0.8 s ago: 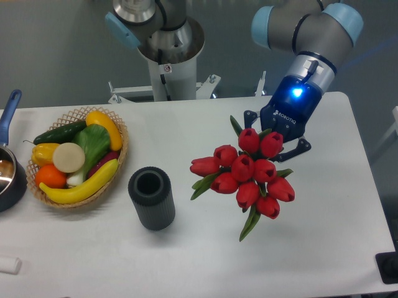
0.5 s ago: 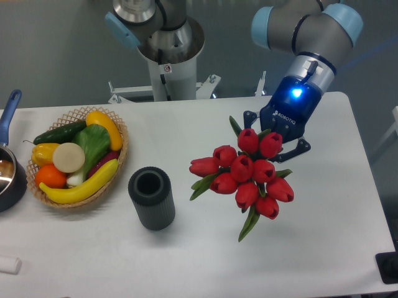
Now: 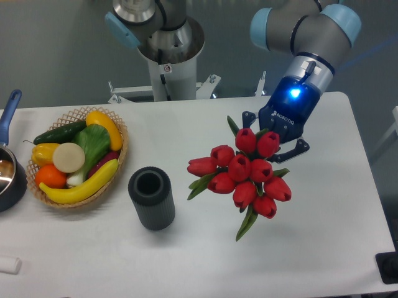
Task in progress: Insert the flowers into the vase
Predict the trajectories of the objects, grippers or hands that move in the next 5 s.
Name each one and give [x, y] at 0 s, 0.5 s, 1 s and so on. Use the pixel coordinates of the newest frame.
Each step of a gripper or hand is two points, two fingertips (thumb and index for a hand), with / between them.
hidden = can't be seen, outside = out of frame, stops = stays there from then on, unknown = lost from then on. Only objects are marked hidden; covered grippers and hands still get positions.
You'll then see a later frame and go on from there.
red tulip bouquet: [241, 175] [221, 179] [186, 155] [151, 130] [128, 125] [114, 129] [117, 146] [119, 154] [120, 160] [123, 167] [126, 174]
gripper: [253, 176]/[246, 172] [237, 181]/[230, 177] [197, 171]/[191, 166] [167, 152]/[161, 146] [141, 147]/[136, 141] [133, 152]/[128, 145] [135, 168]/[131, 162] [135, 172]/[131, 166] [137, 176]/[133, 170] [140, 181]/[136, 176] [142, 185]/[138, 179]

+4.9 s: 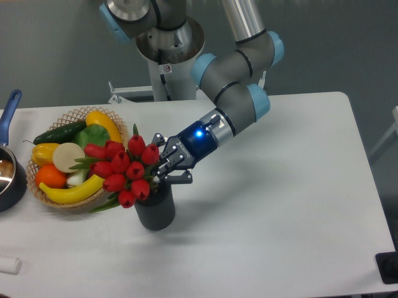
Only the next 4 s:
red tulip bouquet: [126, 174] [127, 178] [129, 182] [130, 185] [132, 185] [132, 185] [132, 185] [132, 182] [153, 204]
dark gray ribbed vase: [152, 199] [152, 199] [152, 199] [152, 199] [152, 199] [152, 199] [152, 199] [153, 195] [174, 216]
human hand: outside outside outside outside outside outside outside [139, 234]/[171, 212] [159, 239]/[197, 213]
gripper: [142, 184]/[138, 179] [142, 186]/[138, 181] [143, 188]/[138, 180] [148, 192]/[138, 178] [159, 197]/[137, 166] [186, 183]/[160, 157] [286, 144]/[251, 131] [355, 109]/[312, 105] [358, 85]/[325, 68]

